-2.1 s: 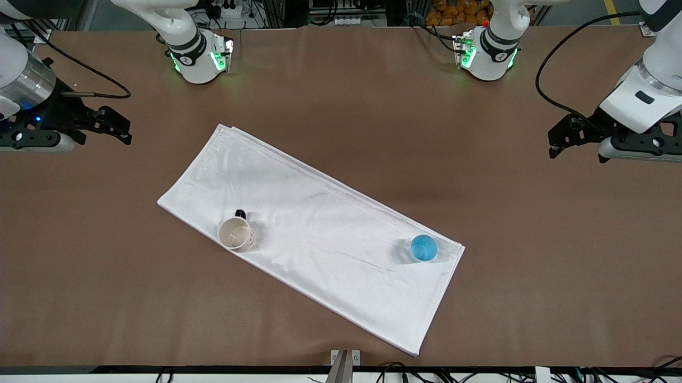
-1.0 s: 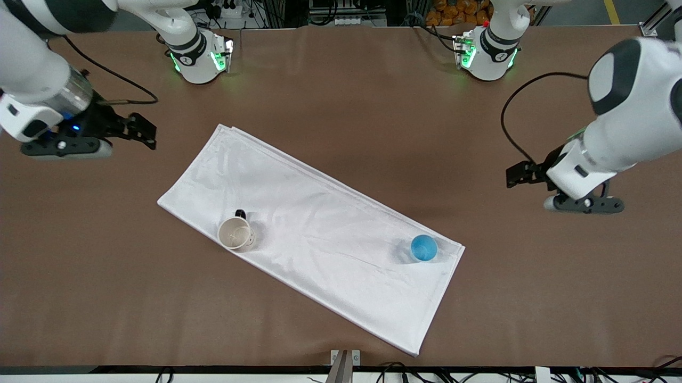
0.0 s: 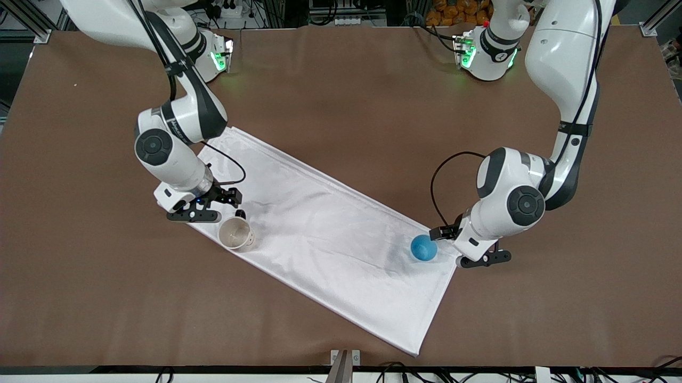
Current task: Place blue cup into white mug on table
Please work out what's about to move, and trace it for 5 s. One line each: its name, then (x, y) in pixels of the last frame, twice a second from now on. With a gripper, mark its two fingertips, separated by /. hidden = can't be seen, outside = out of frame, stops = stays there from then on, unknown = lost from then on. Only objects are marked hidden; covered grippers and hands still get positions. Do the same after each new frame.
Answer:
white mug: (237, 232) (237, 232) (237, 232) (247, 234) (300, 212) (344, 181) (385, 150) (390, 156) stops
blue cup: (423, 248) (423, 248) (423, 248) (423, 248) (427, 250) (455, 235) (488, 215) (487, 203) (485, 195) (442, 176) (415, 153)
robot's left gripper: (435, 237)/(464, 233) (435, 245)/(463, 239) (427, 249)/(454, 242) (424, 251)/(441, 245) (434, 251)/(435, 251) (466, 239)/(467, 238) (499, 218)/(501, 218) (499, 208)/(500, 208) (495, 198)/(497, 198) (451, 177)/(453, 177) (421, 150)/(422, 150)
robot's right gripper: (209, 205)/(235, 205) (225, 212)/(248, 213) (236, 217)/(245, 217) (245, 218)/(251, 218) (299, 197)/(306, 197) (360, 152)/(366, 153) (381, 135)/(386, 134) (385, 143)/(392, 142) (378, 130)/(405, 129) (333, 118)/(367, 116) (228, 143)/(269, 142)

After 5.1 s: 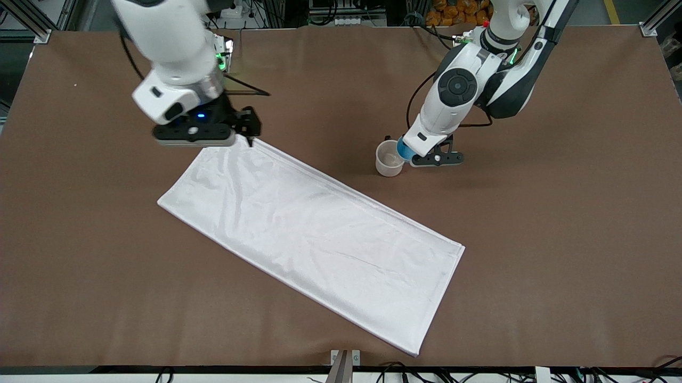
blue cup: (409, 149) (399, 146) (391, 151) (388, 156) stops
robot's left gripper: (420, 149)/(421, 149) (410, 143)/(411, 143) (403, 145)/(405, 145) (392, 158)/(398, 158) (399, 177)/(426, 174) (457, 204)/(489, 200) (473, 206)/(507, 203) (517, 193)/(554, 196) (557, 163)/(599, 165) (575, 143)/(621, 147) (564, 149)/(607, 156)
robot's right gripper: (207, 144)/(249, 144) (128, 151)/(172, 151) (92, 152)/(136, 151) (71, 154)/(116, 150) (59, 153)/(105, 150) (49, 152)/(95, 149) (47, 151)/(94, 148) (51, 144)/(97, 141) (55, 142)/(101, 139) (63, 145)/(108, 141) (65, 144)/(111, 140)

